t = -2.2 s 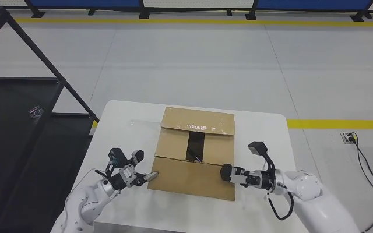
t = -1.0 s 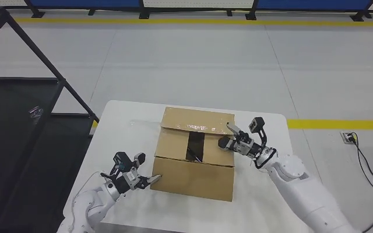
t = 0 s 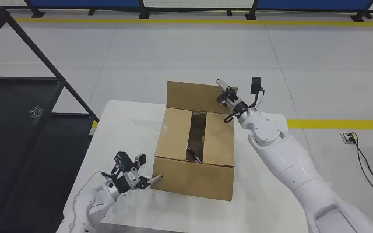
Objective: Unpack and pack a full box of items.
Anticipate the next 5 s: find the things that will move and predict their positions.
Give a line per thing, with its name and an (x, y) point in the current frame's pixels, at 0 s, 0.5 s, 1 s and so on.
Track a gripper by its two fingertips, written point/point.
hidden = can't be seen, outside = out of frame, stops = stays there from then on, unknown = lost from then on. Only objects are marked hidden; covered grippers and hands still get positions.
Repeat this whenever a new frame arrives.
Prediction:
robot's left gripper: (142, 153)/(161, 177) (144, 152)/(163, 176) (145, 153)/(163, 177) (146, 154)/(165, 178) (139, 146)/(159, 168) (125, 140)/(148, 155) (125, 141)/(148, 157) (131, 141)/(154, 160) (135, 138)/(160, 155) (108, 139)/(133, 146) (105, 138)/(127, 147)
robot's right gripper: (219, 79)/(221, 96) (219, 79)/(221, 97) (222, 75)/(226, 97) (226, 81)/(230, 104) (215, 78)/(211, 99) (185, 108)/(196, 123) (180, 108)/(190, 126) (180, 94)/(182, 116) (163, 86)/(166, 108) (166, 85)/(168, 106) (169, 84)/(171, 106)

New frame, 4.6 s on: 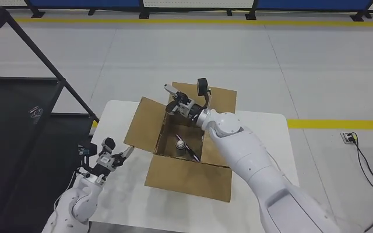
robot's left gripper: (108, 139)/(133, 147) (102, 138)/(126, 146) (107, 132)/(136, 139) (108, 129)/(137, 137) (124, 119)/(151, 130) (118, 113)/(147, 120) (108, 114)/(139, 117) (101, 108)/(133, 109) (94, 107)/(128, 106) (88, 118)/(122, 114) (82, 128)/(115, 122)
robot's right gripper: (167, 84)/(169, 106) (170, 85)/(171, 107) (171, 85)/(173, 107) (181, 83)/(180, 105) (189, 84)/(186, 106) stops

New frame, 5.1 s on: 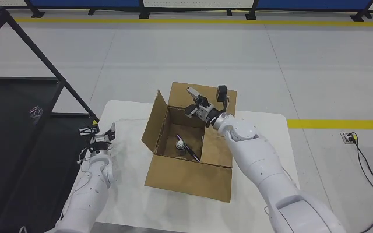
robot's left gripper: (82, 129)/(115, 123) (84, 134)/(115, 128) (105, 127)/(133, 131) (127, 130)/(148, 144) (134, 129)/(156, 143) (121, 121)/(147, 126) (118, 121)/(145, 125) (128, 122)/(153, 131) (127, 119)/(154, 127) (126, 119)/(153, 126) (120, 118)/(148, 120)
robot's right gripper: (189, 87)/(187, 109) (189, 88)/(187, 109) (188, 88)/(187, 110) (187, 88)/(187, 110) (188, 88)/(187, 110) (190, 88)/(189, 110) (190, 88)/(189, 110) (189, 88)/(188, 110) (179, 89)/(181, 111) (174, 89)/(177, 111) (160, 94)/(169, 114)

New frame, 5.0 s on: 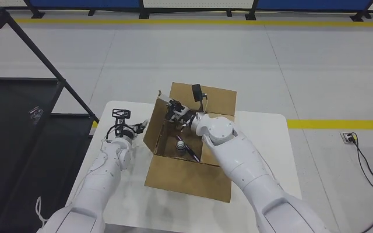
robot's left gripper: (120, 118)/(148, 120) (125, 118)/(153, 123) (129, 121)/(156, 128) (119, 115)/(148, 116) (104, 118)/(134, 113) (95, 123)/(125, 115) (89, 127)/(119, 117) (83, 135)/(112, 121) (82, 142)/(109, 127) (88, 150)/(115, 135) (86, 150)/(111, 134)
robot's right gripper: (160, 94)/(169, 114) (161, 93)/(169, 113) (161, 96)/(169, 115) (164, 97)/(171, 116) (162, 97)/(170, 116) (159, 100)/(167, 118) (140, 108)/(153, 124) (134, 112)/(150, 126) (132, 113)/(150, 127) stops

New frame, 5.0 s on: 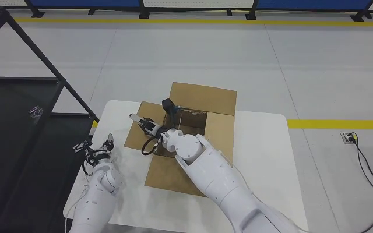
robot's left gripper: (86, 150)/(111, 134) (82, 141)/(110, 126) (80, 132)/(115, 124) (120, 125)/(159, 136) (142, 123)/(177, 140) (170, 129)/(198, 144) (197, 139)/(218, 145) (205, 138)/(223, 138) (220, 129)/(238, 135) (234, 133)/(256, 140) (241, 140)/(265, 145)
robot's right gripper: (131, 114)/(149, 128) (129, 113)/(147, 126) (138, 101)/(152, 116) (179, 81)/(180, 93) (205, 82)/(201, 93) (221, 90)/(212, 94) (265, 98)/(251, 100) (273, 99)/(257, 100) (281, 99)/(263, 100) (338, 115)/(313, 111) (358, 125)/(332, 123)

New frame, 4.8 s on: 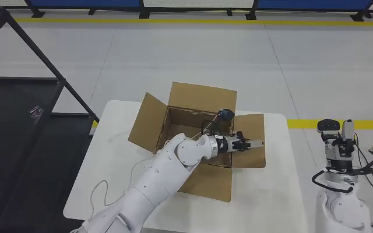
round metal part with holes: hidden hidden hidden (208, 140) (208, 140) (208, 140) hidden hidden (197, 123) (226, 119) (270, 125)
robot's left gripper: (240, 137)/(263, 143) (241, 140)/(267, 145) (242, 117)/(266, 125) (187, 92)/(205, 97) (141, 102)/(154, 106) (125, 104)/(131, 99) (119, 106)/(123, 100) stops
robot's right gripper: (352, 122)/(327, 120) (362, 122)/(335, 123) (352, 118)/(328, 118) (245, 112)/(260, 102) (210, 128)/(229, 112) (187, 150)/(208, 125) (194, 150)/(216, 130) (199, 147)/(215, 135) (192, 131)/(200, 123) (221, 120)/(234, 114) (262, 125)/(276, 125)

